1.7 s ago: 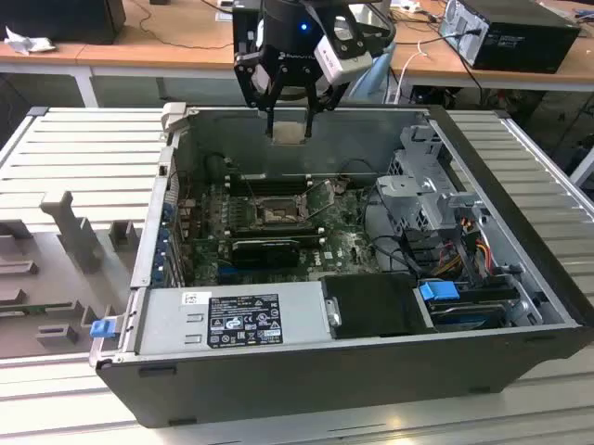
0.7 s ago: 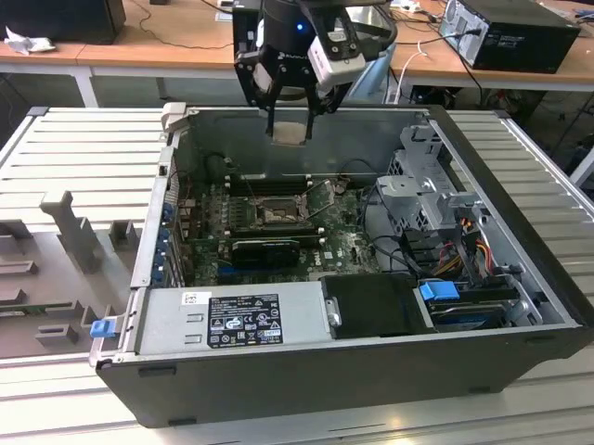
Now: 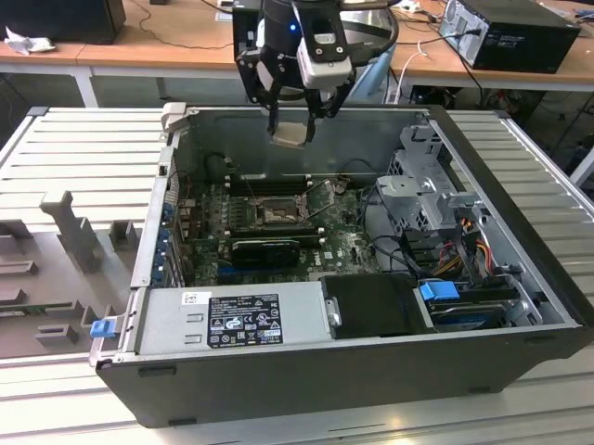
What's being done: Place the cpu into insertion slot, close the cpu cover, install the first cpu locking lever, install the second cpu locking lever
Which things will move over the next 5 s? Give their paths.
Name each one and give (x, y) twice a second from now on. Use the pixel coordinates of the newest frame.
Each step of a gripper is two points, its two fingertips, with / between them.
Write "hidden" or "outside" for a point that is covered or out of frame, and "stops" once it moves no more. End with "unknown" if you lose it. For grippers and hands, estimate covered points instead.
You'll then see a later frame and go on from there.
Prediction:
gripper: (307, 139)/(276, 132) (308, 140)/(278, 132) (308, 141)/(279, 132) (308, 142)/(279, 132) (308, 143)/(280, 132) (308, 144)/(281, 132) (308, 145)/(283, 132) (308, 147)/(285, 133) (308, 148)/(287, 133) stops

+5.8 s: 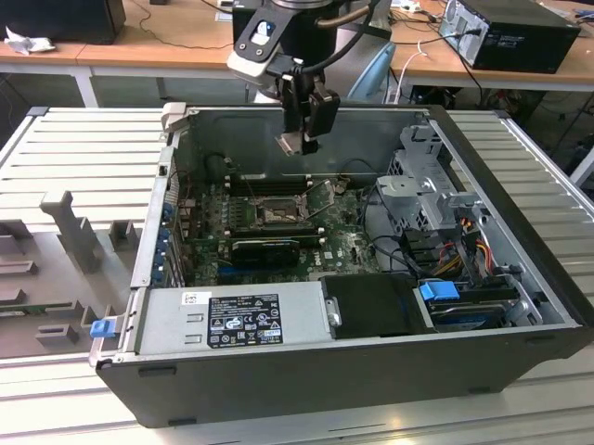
square silver CPU: (297, 142) (297, 142) (297, 143) (297, 145) (298, 146) (298, 149) (299, 151) (298, 153) (298, 155) stops
gripper: (307, 153)/(293, 135) (306, 154)/(294, 135) (304, 155)/(294, 136) (304, 156)/(296, 137) (303, 158)/(297, 138) (302, 160)/(297, 140) (302, 163)/(297, 143) (302, 164)/(297, 145) (301, 166)/(296, 146) stops

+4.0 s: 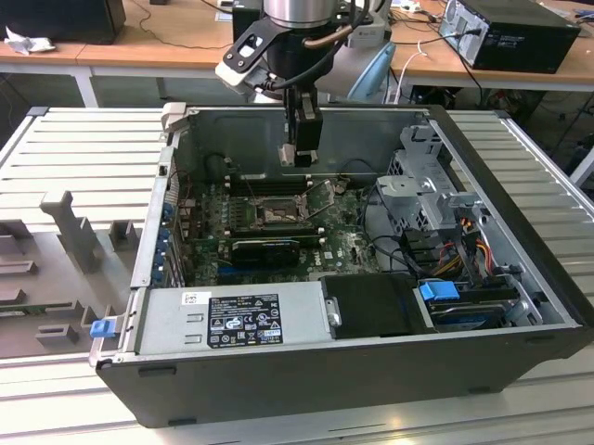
square silver CPU: (298, 155) (298, 156) (297, 158) (297, 160) (296, 163) (296, 166) (295, 168) (295, 170) (294, 172) stops
gripper: (301, 166)/(296, 146) (301, 168)/(296, 148) (301, 169)/(296, 150) (300, 172)/(295, 152) (300, 174)/(295, 155) (299, 178)/(294, 158) (298, 180)/(294, 160) (298, 182)/(293, 163) (297, 184)/(293, 165) stops

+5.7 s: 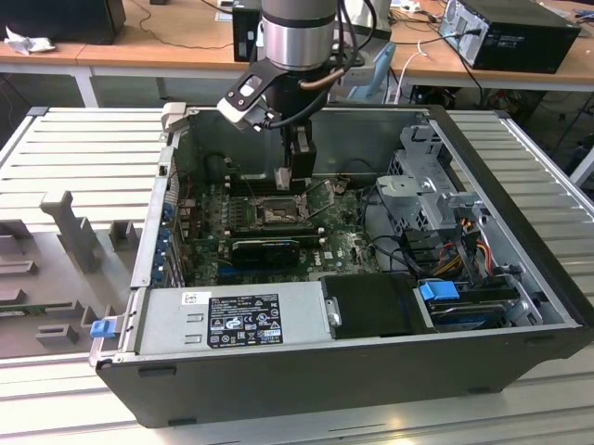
square silver CPU: (292, 179) (292, 180) (292, 181) (292, 183) (292, 184) (291, 185) (290, 189) (288, 194) (285, 198) (284, 201) (283, 203)
gripper: (296, 190)/(292, 170) (296, 192)/(291, 172) (295, 193)/(291, 173) (295, 194)/(291, 174) (295, 196)/(291, 177) (295, 198)/(290, 179) (294, 201)/(290, 182) (292, 205)/(288, 186) (286, 210)/(283, 191) (285, 213)/(281, 194) (284, 215)/(281, 196)

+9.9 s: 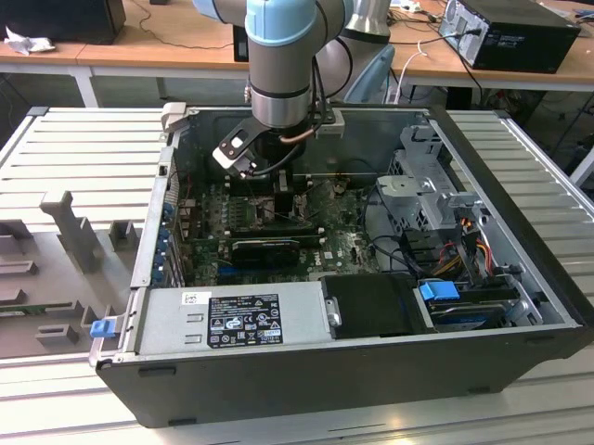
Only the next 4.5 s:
gripper: (281, 220)/(279, 199) (281, 220)/(279, 198) (281, 216)/(279, 195) (281, 210)/(280, 200) (281, 203)/(281, 203) (281, 203)/(281, 202) (281, 202)/(281, 201) (281, 199)/(281, 199) (281, 192)/(281, 191) (287, 193)/(287, 192)

